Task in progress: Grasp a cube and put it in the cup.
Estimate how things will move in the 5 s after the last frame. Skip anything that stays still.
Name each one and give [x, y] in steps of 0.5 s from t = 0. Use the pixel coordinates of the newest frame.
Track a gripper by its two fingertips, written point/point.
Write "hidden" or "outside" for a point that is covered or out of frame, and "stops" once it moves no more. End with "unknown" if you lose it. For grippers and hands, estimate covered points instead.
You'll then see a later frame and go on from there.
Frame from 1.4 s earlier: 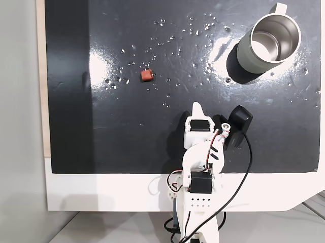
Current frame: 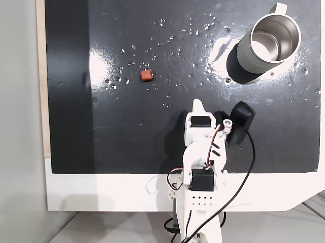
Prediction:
white robot gripper: [196, 99]/[197, 101] [181, 91]/[182, 93] [166, 82]/[167, 85] [156, 74]/[159, 82] [151, 71]/[157, 88] [145, 72]/[154, 92] [145, 72]/[154, 91] [146, 71]/[154, 89] [146, 71]/[152, 86] [145, 71]/[149, 81] [144, 69]/[148, 78]

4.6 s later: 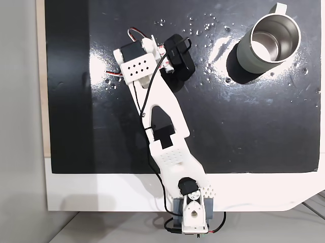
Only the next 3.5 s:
small red cube: hidden hidden hidden hidden hidden [271, 42] [263, 44] [257, 47]
white robot gripper: [145, 71]/[149, 80] [144, 68]/[147, 77] [193, 57]/[194, 66] [243, 46]/[240, 56] [261, 41]/[257, 50] [276, 36]/[270, 46] [276, 36]/[267, 51] [277, 35]/[265, 55]

